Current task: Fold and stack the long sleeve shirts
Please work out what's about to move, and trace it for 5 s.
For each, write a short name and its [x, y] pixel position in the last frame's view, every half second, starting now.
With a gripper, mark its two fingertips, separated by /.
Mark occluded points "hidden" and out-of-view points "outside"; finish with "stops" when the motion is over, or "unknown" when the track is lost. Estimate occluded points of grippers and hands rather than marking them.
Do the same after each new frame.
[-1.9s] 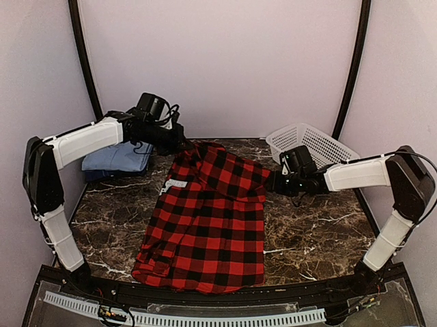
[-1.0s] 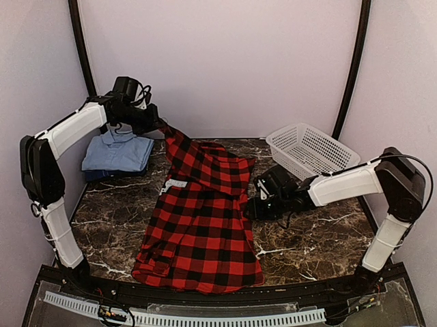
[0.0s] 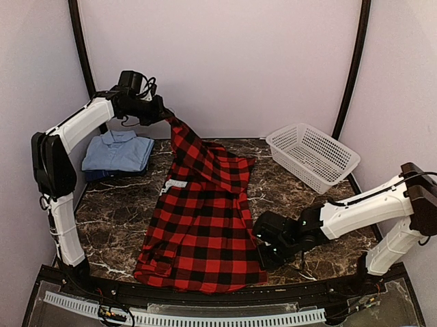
robot's left gripper: [170, 116]/[170, 116] [176, 112]/[176, 111] [178, 110]/[179, 110] [178, 108]/[179, 108] [176, 97]/[176, 96] [164, 97]/[164, 97] [161, 98]/[161, 98] [150, 81]/[150, 81] [151, 104]/[152, 104] [159, 127]/[160, 127] [202, 181]/[202, 181]
robot's right gripper: [262, 263]/[262, 263] [273, 252]/[282, 251] [278, 264]/[289, 263] [283, 264]/[287, 264] [254, 251]/[254, 251] [225, 263]/[225, 263] [214, 264]/[215, 263] [214, 267]/[214, 267] [209, 268]/[210, 267] [207, 241]/[221, 236] [233, 181]/[247, 183]

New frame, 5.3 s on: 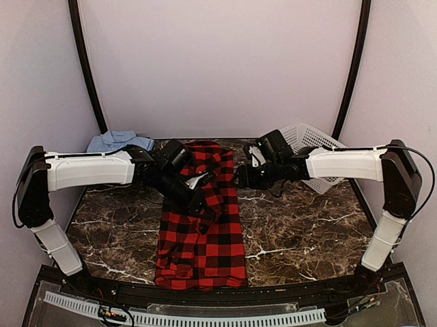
red and black plaid shirt: [201, 219] [201, 219] [201, 219] [201, 219] [201, 219] [201, 219] [203, 216] [204, 212] [205, 211] [204, 208] [206, 206]
robot's left gripper: [210, 218]/[210, 218] [214, 231]/[214, 231] [220, 244]/[220, 244] [216, 241]/[229, 244] [198, 177]/[205, 175] [194, 180]/[199, 179] [200, 175]/[204, 173] [202, 168]/[206, 166] [194, 164]/[201, 161] [202, 169]/[206, 167] [200, 176]/[203, 174]
robot's right gripper: [231, 183]/[245, 184] [233, 190]/[246, 191] [236, 196]/[249, 197] [236, 197]/[250, 198] [224, 184]/[237, 185] [217, 189]/[229, 190] [206, 184]/[218, 185] [213, 180]/[223, 181] [213, 176]/[223, 176] [212, 172]/[222, 172] [217, 167]/[227, 167]

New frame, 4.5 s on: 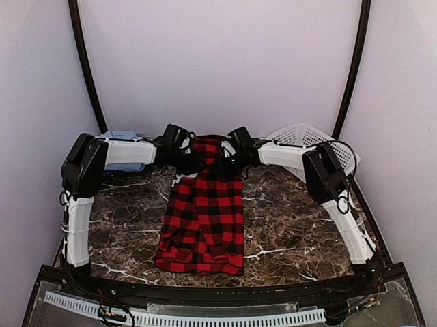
robot's left gripper: [202, 169]/[206, 167] [200, 176]/[203, 174] [194, 167]/[200, 164] [162, 207]/[168, 204] [155, 239]/[162, 237] [166, 262]/[167, 262] [161, 260]/[170, 258] [160, 253]/[169, 248] [167, 260]/[174, 256] [172, 259]/[174, 258] [174, 257]/[174, 257]
robot's right gripper: [212, 172]/[222, 172] [217, 167]/[227, 167] [226, 168]/[239, 168] [231, 214]/[244, 212] [242, 246]/[255, 245] [248, 252]/[261, 251] [249, 253]/[263, 253] [246, 255]/[258, 257] [243, 255]/[253, 258] [245, 255]/[252, 257] [243, 255]/[248, 257]

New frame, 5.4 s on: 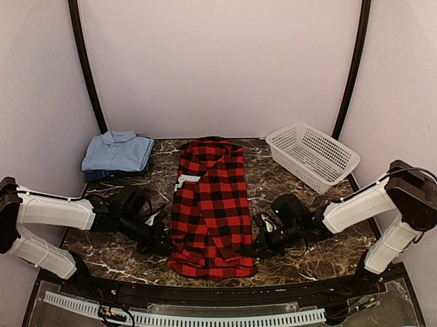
red and black plaid shirt: [211, 212] [210, 198] [210, 189] [211, 181] stops
robot's left gripper: [176, 251]/[176, 251] [176, 227]/[176, 227] [178, 199]/[178, 199] [180, 193]/[180, 193] [176, 195]/[181, 188] [165, 182]/[176, 172] [178, 209]/[180, 208] [192, 209]/[194, 208] [187, 168]/[194, 164] [168, 168]/[175, 164] [182, 208]/[184, 208]
robot's right gripper: [246, 255]/[247, 255] [242, 227]/[243, 227] [231, 202]/[232, 203] [235, 191]/[236, 191] [234, 188]/[240, 191] [233, 177]/[245, 180] [224, 206]/[228, 204] [216, 198]/[220, 196] [219, 170]/[230, 168] [227, 183]/[235, 181] [225, 200]/[228, 199]

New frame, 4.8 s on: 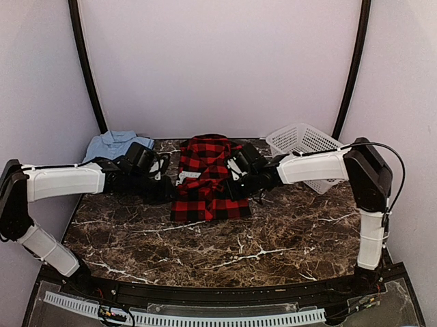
robot's left gripper: [177, 197]/[179, 197] [191, 196]/[193, 195] [187, 183]/[189, 182] [189, 179]/[190, 179] [188, 176]/[190, 175] [172, 181]/[177, 179] [166, 215]/[170, 213] [165, 221]/[170, 218] [167, 221]/[172, 219] [171, 222]/[176, 220] [176, 221]/[177, 221]
robot's right gripper: [227, 194]/[230, 193] [222, 194]/[226, 194] [214, 180]/[222, 179] [214, 182]/[226, 181] [227, 180]/[239, 180] [232, 183]/[247, 183] [249, 203]/[261, 202] [248, 216]/[258, 216] [248, 220]/[254, 220] [248, 220]/[253, 220] [250, 220]/[250, 220]

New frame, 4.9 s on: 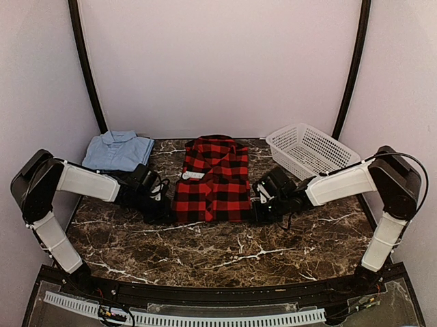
red and black plaid shirt: [214, 181] [212, 191] [207, 197] [206, 174] [208, 188] [209, 213] [209, 213] [207, 207] stops
robot's left gripper: [176, 221]/[176, 220] [172, 230]/[173, 230] [163, 231]/[163, 231] [178, 154]/[178, 154] [185, 165]/[185, 165] [173, 206]/[174, 206] [173, 189]/[174, 189] [166, 186]/[174, 182] [172, 190]/[178, 187] [184, 223]/[186, 222] [180, 216]/[183, 216]
robot's right gripper: [249, 220]/[251, 220] [252, 230]/[253, 230] [250, 232]/[251, 232] [230, 153]/[230, 153] [237, 166]/[238, 166] [245, 197]/[245, 197] [247, 188]/[248, 188] [240, 180]/[245, 180] [220, 189]/[233, 186] [213, 223]/[226, 218] [212, 215]/[226, 210]

